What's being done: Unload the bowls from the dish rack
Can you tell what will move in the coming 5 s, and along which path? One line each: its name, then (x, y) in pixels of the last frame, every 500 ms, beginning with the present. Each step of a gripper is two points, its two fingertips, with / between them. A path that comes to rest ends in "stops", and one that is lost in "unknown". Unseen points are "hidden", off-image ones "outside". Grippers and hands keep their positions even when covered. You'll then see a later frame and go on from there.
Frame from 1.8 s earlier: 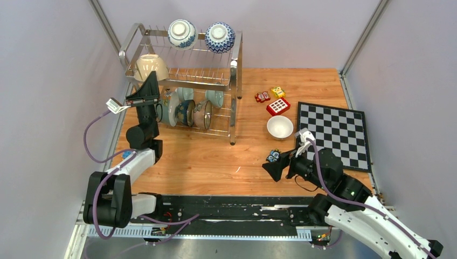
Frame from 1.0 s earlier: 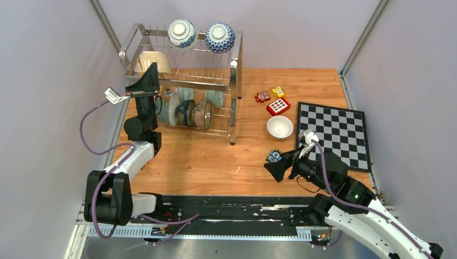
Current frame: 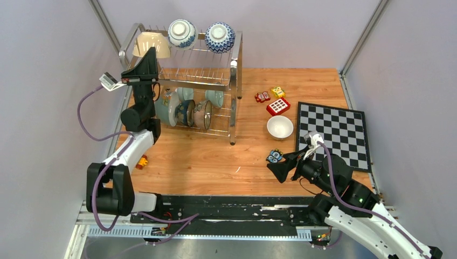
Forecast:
cream bowl: (151, 46) (158, 52) (164, 58) (171, 71) (177, 88) (183, 106) (195, 125) (208, 146) (215, 155) (229, 174) (233, 176)
robot's left gripper: (152, 47)/(152, 47) (157, 41)/(156, 42) (162, 60)/(162, 60) (179, 69)/(179, 69) (179, 99)/(180, 100) (189, 112)/(190, 113) (195, 136)/(196, 137) (211, 160)/(212, 161) (223, 169)/(223, 171) (231, 191)/(231, 193) (233, 193)/(233, 194)
robot's right gripper: (268, 164)/(282, 155) (268, 163)/(282, 154) (269, 162)/(284, 153) (268, 161)/(284, 152) (267, 159)/(283, 150) (261, 157)/(276, 148) (249, 138)/(266, 129) (244, 139)/(261, 129) (250, 148)/(265, 137) (244, 158)/(257, 145) (242, 170)/(251, 159)

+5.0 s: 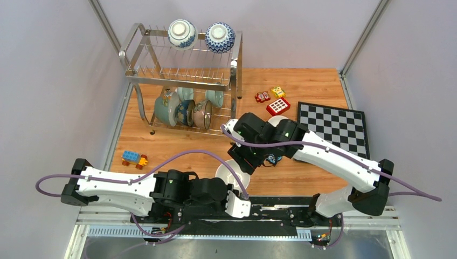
cream bowl: (233, 176) (236, 172) (239, 169) (253, 165) (262, 165) (268, 161) (278, 142) (285, 124) (282, 121) stops
robot's left gripper: (234, 193)/(233, 195) (236, 192)/(236, 194) (232, 173)/(235, 191) (226, 167)/(237, 192) (246, 199)/(241, 228) (246, 209)/(235, 241) (225, 175)/(238, 192) (202, 177)/(219, 183) (203, 178)/(221, 185) stops
robot's right gripper: (243, 170)/(251, 159) (241, 170)/(245, 165) (245, 164)/(245, 163) (264, 154)/(265, 153) (278, 158)/(279, 158) (278, 158)/(279, 158) (299, 138)/(300, 138) (297, 130)/(298, 130) (292, 125)/(293, 125) (291, 128)/(292, 128) (291, 129)/(292, 129)

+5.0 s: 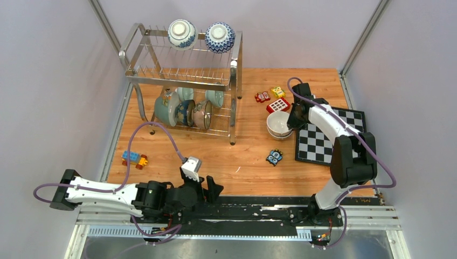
robot's left gripper: (205, 178)/(223, 186) (205, 179)/(223, 186) (206, 179)/(224, 187) (206, 181)/(224, 189) (206, 181)/(224, 189) (206, 180)/(224, 188) (205, 180)/(223, 187) (205, 180)/(223, 187) (205, 180)/(223, 187) (205, 180)/(223, 187) (191, 169)/(210, 175)
robot's right gripper: (291, 129)/(292, 129) (289, 127)/(293, 128) (291, 125)/(298, 127) (293, 124)/(298, 125) (293, 126)/(294, 126) (290, 124)/(291, 124) (290, 128)/(291, 128) (290, 127)/(291, 128) (290, 128)/(291, 128) (284, 124)/(297, 130) (279, 104)/(294, 106)

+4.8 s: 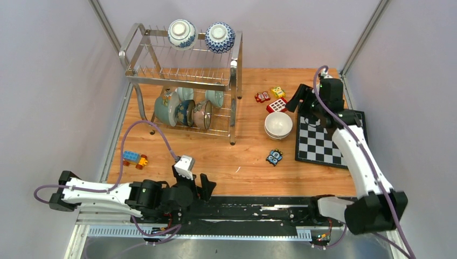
robot's left gripper: (197, 175)/(216, 182) (186, 159)/(207, 166) (182, 139)/(204, 140) (174, 130)/(195, 124) (177, 135)/(199, 133) (172, 152)/(192, 148) (164, 161)/(183, 153) (158, 163)/(177, 153) (160, 158)/(179, 150) (161, 157)/(180, 149) (164, 157)/(183, 149)
robot's right gripper: (286, 106)/(301, 111) (264, 136)/(279, 130) (269, 153)/(284, 148) (266, 164)/(278, 158) (264, 167)/(275, 161) (235, 160)/(245, 154) (201, 134)/(212, 131) (199, 122)/(209, 122) (203, 126)/(216, 122) (211, 124)/(224, 121) (220, 125)/(233, 121)

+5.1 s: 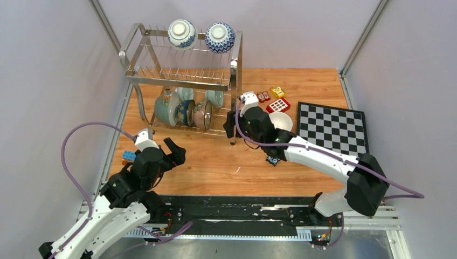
metal dish rack: (186, 83) (188, 80) (191, 77) stops
pink bowl: (203, 114) (206, 111) (209, 108) (211, 104) stops
blue zigzag bowl: (220, 37) (220, 33) (221, 29) stops
large green bowl: (167, 109) (170, 107) (173, 105) stops
dark blue bowl: (186, 112) (189, 110) (193, 107) (196, 104) stops
small pale green bowl: (215, 97) (216, 92) (217, 88) (218, 84) stops
robot's right gripper: (224, 125)/(238, 121) (228, 128)/(240, 125) (235, 120)/(241, 119) (243, 109)/(250, 108) (244, 111)/(258, 110) (226, 125)/(237, 121) (213, 113)/(223, 110) (212, 108)/(222, 104) (212, 108)/(219, 106) (211, 106)/(214, 106) (210, 107)/(212, 107)

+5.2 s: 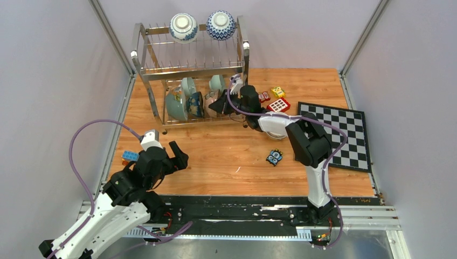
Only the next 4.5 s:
metal dish rack: (193, 74) (193, 74) (193, 75) (194, 76) (194, 76) (195, 76) (198, 77) (201, 77) (204, 79) (205, 79)
pink bowl: (212, 104) (212, 104) (212, 105) (211, 106) (211, 109) (211, 109) (212, 110) (215, 112) stops
white and blue floral bowl: (184, 28) (184, 28) (185, 29) (186, 29) (186, 29) (187, 29) (188, 30) (191, 31) stops
blue zigzag bowl: (221, 26) (221, 26) (222, 26) (223, 27) (224, 27) (224, 27) (226, 27) (229, 29) (232, 29) (233, 30)
large green bowl: (176, 104) (176, 104) (177, 104) (178, 105) (178, 105) (178, 105) (180, 106) (183, 108) (186, 109) (186, 110)
small pale green bowl: (189, 87) (189, 87) (189, 88) (190, 89) (190, 89) (190, 89) (192, 90) (194, 91) stops
small pale green bowl: (218, 84) (218, 84) (218, 85) (219, 86) (219, 86) (220, 87) (221, 87) (224, 89) stops

